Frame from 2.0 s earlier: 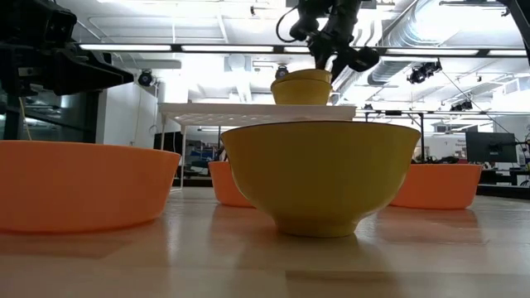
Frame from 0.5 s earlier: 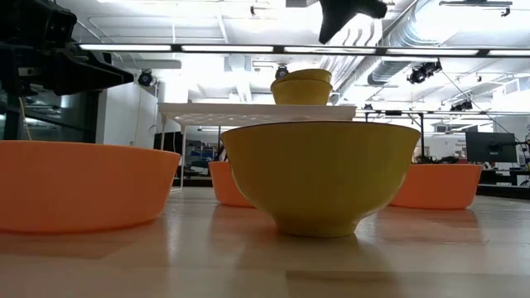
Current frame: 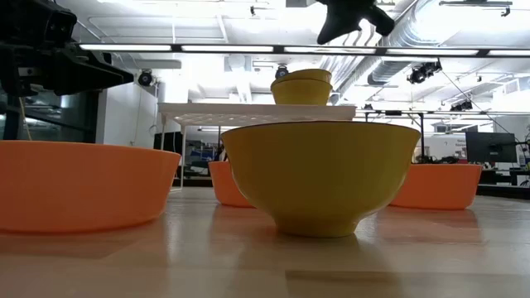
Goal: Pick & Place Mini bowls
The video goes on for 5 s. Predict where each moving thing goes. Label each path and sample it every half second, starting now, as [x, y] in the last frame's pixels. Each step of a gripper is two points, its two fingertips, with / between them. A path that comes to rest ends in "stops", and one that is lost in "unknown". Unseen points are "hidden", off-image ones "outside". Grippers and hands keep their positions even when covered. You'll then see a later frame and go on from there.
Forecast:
robot's right gripper: [319, 43]/[319, 43] [313, 53]/[313, 53] [317, 64]/[317, 64] [320, 58]/[320, 58] [335, 55]/[335, 55] [388, 63]/[388, 63] outside outside outside outside outside

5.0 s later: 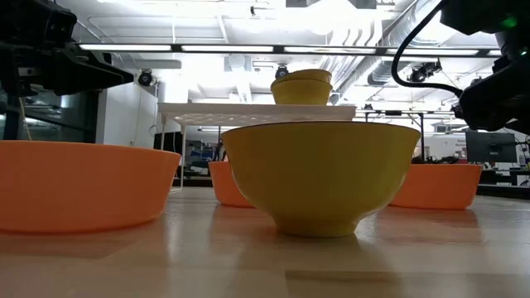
small orange bowl: hidden hidden [527, 58] [512, 54] [483, 49] [439, 43] [386, 33] [361, 32] [343, 33] [332, 45] [347, 43]
robot's left gripper: [132, 81]/[121, 83] [132, 81]/[121, 83] [132, 81]/[122, 83] [132, 81]/[121, 83] [132, 81]/[121, 83] [133, 76]/[123, 78] [132, 73]/[121, 75] [130, 79]/[119, 80] [131, 94]/[117, 92] [150, 92]/[136, 91] [169, 101]/[152, 104]
robot's right gripper: outside outside outside outside [515, 17]/[515, 17] [461, 12]/[461, 12] outside outside outside [375, 20]/[375, 20] [404, 10]/[404, 10]

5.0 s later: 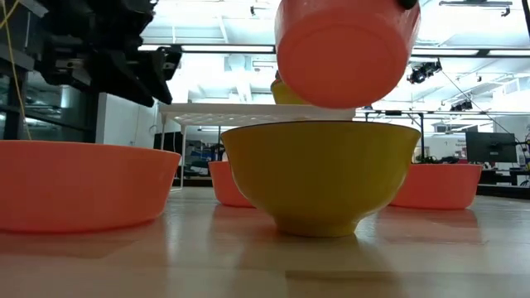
small orange bowl: [347, 43] [343, 44] [339, 45] [314, 37] [296, 30] [291, 26] [280, 17] [270, 8] [257, 16] [235, 23] [224, 53]
robot's left gripper: [169, 101]/[152, 104] [163, 96]/[144, 97] [166, 76]/[146, 82] [198, 23]/[178, 33] [231, 9]/[208, 21] [242, 17]/[218, 29] [241, 17]/[217, 29] [221, 26]/[220, 26] [226, 22]/[225, 22] [200, 38]/[200, 38] [194, 58]/[194, 58]
robot's right gripper: [404, 10]/[404, 10] [427, 19]/[427, 19] [415, 24]/[415, 24] [376, 28]/[376, 28] [361, 23]/[361, 23] [364, 20]/[364, 20] outside outside outside outside outside

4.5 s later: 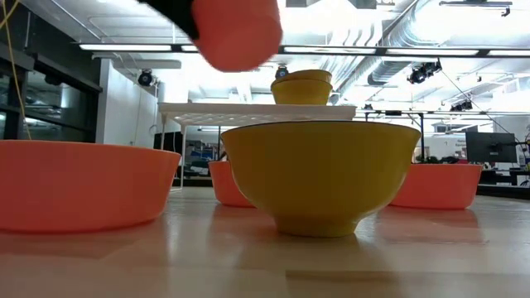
small orange bowl: [235, 23] [224, 53] [213, 83] [210, 93] [212, 94] [213, 94] [212, 94] [208, 94] [211, 94] stops
robot's left gripper: [200, 38]/[200, 38] [194, 58]/[194, 58] [193, 93]/[193, 93] [190, 97]/[190, 97] [191, 97]/[190, 97] [197, 97]/[192, 97] [196, 97]/[188, 96] [204, 97]/[195, 97] [220, 71]/[213, 71] [204, 55]/[197, 53] [168, 76]/[160, 73]
robot's right gripper: outside outside outside outside outside outside outside outside outside outside/[343, 1] outside/[345, 3]

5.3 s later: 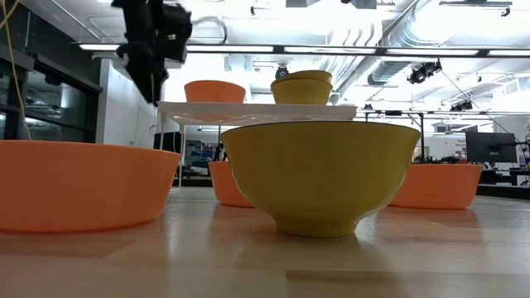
robot's left gripper: [156, 108]/[149, 104] [141, 133]/[137, 127] [124, 147]/[118, 141] [115, 156]/[108, 155] [124, 154]/[116, 156] [118, 157]/[112, 159] [109, 170]/[101, 175] [105, 172]/[105, 172] [105, 170]/[105, 170] [103, 155]/[103, 155] [113, 126]/[113, 126]
robot's right gripper: outside/[346, 3] outside/[346, 4] outside/[346, 4] outside/[345, 4] outside/[346, 3] outside/[348, 3] outside/[346, 1] outside/[346, 0] outside/[345, 0] outside/[345, 0] outside/[375, 10]

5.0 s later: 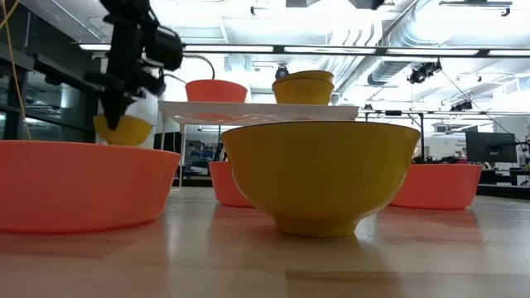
small yellow bowl: [123, 132] [154, 77] [200, 41] [244, 30] [270, 37] [286, 46] [302, 55] [305, 61] [302, 70] [301, 75] [301, 78]
robot's left gripper: [113, 126]/[113, 126] [146, 74]/[145, 74] [190, 42]/[189, 42] [230, 33]/[230, 33] [257, 41]/[256, 41] [279, 54]/[279, 54] [284, 69]/[284, 69] [282, 70]/[282, 70] [281, 74]/[281, 74] [279, 84]/[278, 84] [278, 84]/[276, 84]
robot's right gripper: outside/[375, 10] [406, 25]/[423, 33] [426, 43]/[443, 59] [435, 52]/[451, 64] [443, 55]/[459, 66] [445, 56]/[458, 66] stops

